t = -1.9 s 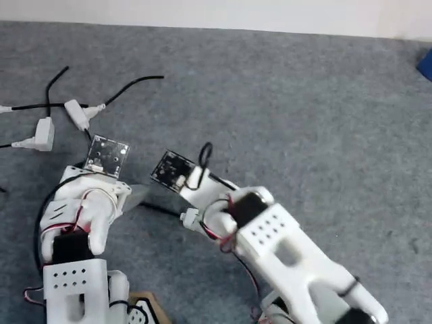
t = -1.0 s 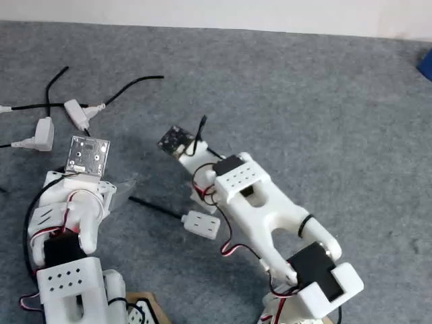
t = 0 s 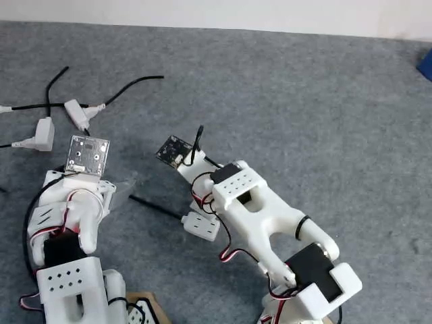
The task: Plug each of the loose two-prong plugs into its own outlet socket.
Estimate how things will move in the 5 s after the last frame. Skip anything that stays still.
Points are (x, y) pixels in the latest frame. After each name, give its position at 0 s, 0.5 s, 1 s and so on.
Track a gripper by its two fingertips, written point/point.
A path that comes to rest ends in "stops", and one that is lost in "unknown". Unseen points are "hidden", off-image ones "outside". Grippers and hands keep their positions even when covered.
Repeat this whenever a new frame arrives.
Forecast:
white two-prong plug with black cord: hidden hidden hidden (220, 213) (215, 229) hidden (215, 228) (216, 228) (220, 220) hidden hidden
left gripper: (88, 166)/(136, 180) (88, 166)/(136, 179) (85, 164)/(133, 174) (90, 165)/(143, 175) (112, 171)/(166, 192) (126, 178)/(176, 206) (129, 180)/(180, 209) (129, 180)/(181, 209) (121, 177)/(172, 199) (118, 179)/(167, 199) (112, 179)/(159, 197)
right gripper: (194, 198)/(200, 191) (194, 195)/(200, 188) (196, 183)/(203, 177) (192, 178)/(200, 171) (181, 194)/(189, 186) (179, 195)/(187, 188) (179, 191)/(186, 184) (181, 191)/(188, 184) (192, 191)/(200, 184) (201, 185)/(210, 181) (201, 185)/(210, 182)

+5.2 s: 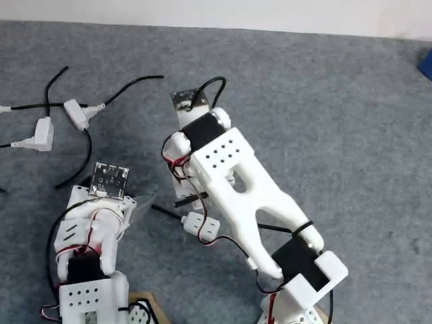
left gripper: (109, 179)/(156, 194) (109, 179)/(156, 194) (109, 179)/(156, 194) (109, 179)/(156, 194) (110, 187)/(153, 206) (151, 189)/(172, 234) (177, 187)/(181, 232) (194, 195)/(188, 236) (201, 209)/(196, 250) stops
right gripper: (200, 185)/(210, 182) (201, 197)/(210, 195) (203, 206)/(212, 205) (210, 202)/(220, 202) (234, 193)/(242, 189) (266, 182)/(273, 176) (291, 178)/(298, 172) (313, 177)/(320, 171) (326, 179)/(333, 173) stops

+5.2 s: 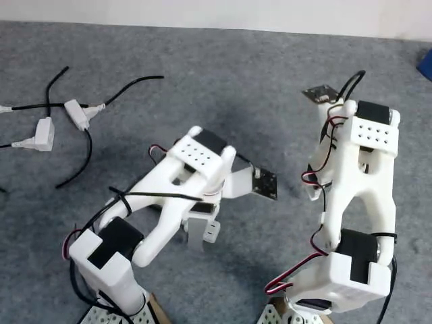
white outlet socket with black cord: (188, 223) (188, 223) (188, 223) (191, 214) (195, 193) (198, 180) stops
left gripper: (204, 208)/(195, 251) (203, 211)/(196, 250) (200, 213)/(192, 248) (202, 206)/(197, 232) (205, 183)/(202, 208) (205, 165)/(204, 194) (193, 148)/(193, 182) (144, 129)/(154, 156) (81, 134)/(106, 152) (76, 147)/(107, 163) (81, 150)/(114, 166)
right gripper: (328, 180)/(335, 174) (327, 180)/(334, 174) (319, 182)/(325, 176) (319, 183)/(326, 177) (319, 183)/(326, 177) (319, 183)/(326, 177) (316, 183)/(322, 176) (289, 178)/(296, 172) (237, 165)/(247, 163) (225, 173)/(234, 171) (225, 155)/(234, 153)

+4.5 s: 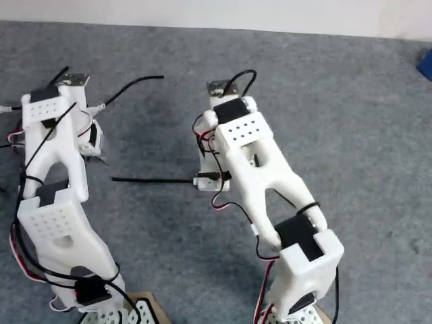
white two-prong plug with black cord: hidden hidden hidden hidden hidden hidden hidden hidden (231, 161) (227, 161) (221, 161)
left gripper: (76, 147)/(107, 163) (81, 150)/(114, 166) (82, 148)/(114, 164) (82, 150)/(114, 165) (82, 151)/(115, 166) (86, 148)/(115, 166) (87, 148)/(115, 166) (80, 148)/(117, 162) (76, 146)/(116, 158) stops
right gripper: (225, 173)/(234, 171) (225, 155)/(234, 153) (225, 165)/(234, 163) (228, 164)/(238, 162) (232, 163)/(242, 161) (232, 163)/(241, 161) (223, 164)/(233, 162) (221, 168)/(231, 166) (220, 168)/(230, 166) (217, 164)/(226, 162) (211, 161)/(221, 159)

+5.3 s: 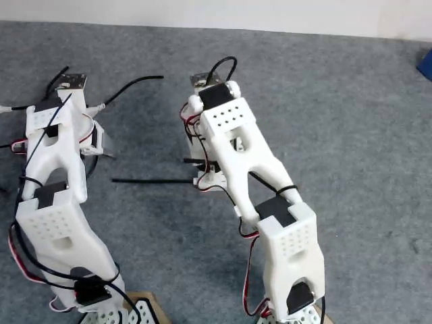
white two-prong plug with black cord: (219, 162) (219, 162) (202, 164) (190, 168) (183, 175) (176, 183) (172, 187) stops
left gripper: (74, 146)/(115, 157) (74, 146)/(115, 157) (74, 146)/(115, 157) (70, 146)/(112, 158) (61, 148)/(102, 161) (51, 149)/(92, 163) (44, 150)/(86, 165) (42, 152)/(84, 167) (37, 153)/(79, 168) (33, 155)/(74, 169) (34, 155)/(75, 169)
right gripper: (210, 165)/(219, 163) (210, 165)/(219, 163) (205, 167)/(214, 164) (197, 171)/(206, 168) (185, 180)/(194, 175) (174, 190)/(181, 183) (170, 195)/(176, 187) (173, 194)/(180, 185) stops

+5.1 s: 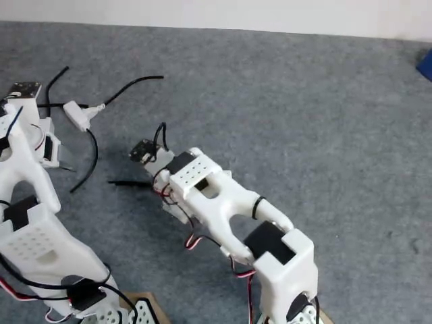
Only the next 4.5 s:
white two-prong plug with black cord: (172, 187) (174, 184) (212, 137) (218, 122) (201, 129) (194, 134) (194, 149) (192, 142) (195, 150) (197, 155)
left gripper: (34, 155)/(75, 169) (34, 153)/(76, 169) (82, 128)/(148, 157) (118, 126)/(186, 160) (146, 138)/(201, 174) (157, 145)/(206, 180) (151, 157)/(198, 194) (138, 157)/(192, 184) (135, 152)/(194, 179) (141, 153)/(199, 186)
right gripper: (176, 193)/(183, 185) (175, 190)/(182, 182) (210, 152)/(221, 150) (214, 141)/(226, 141) (198, 148)/(210, 148) (191, 153)/(203, 153) (190, 165)/(202, 165) (188, 163)/(200, 163) (191, 168)/(203, 168) (192, 171)/(204, 171)

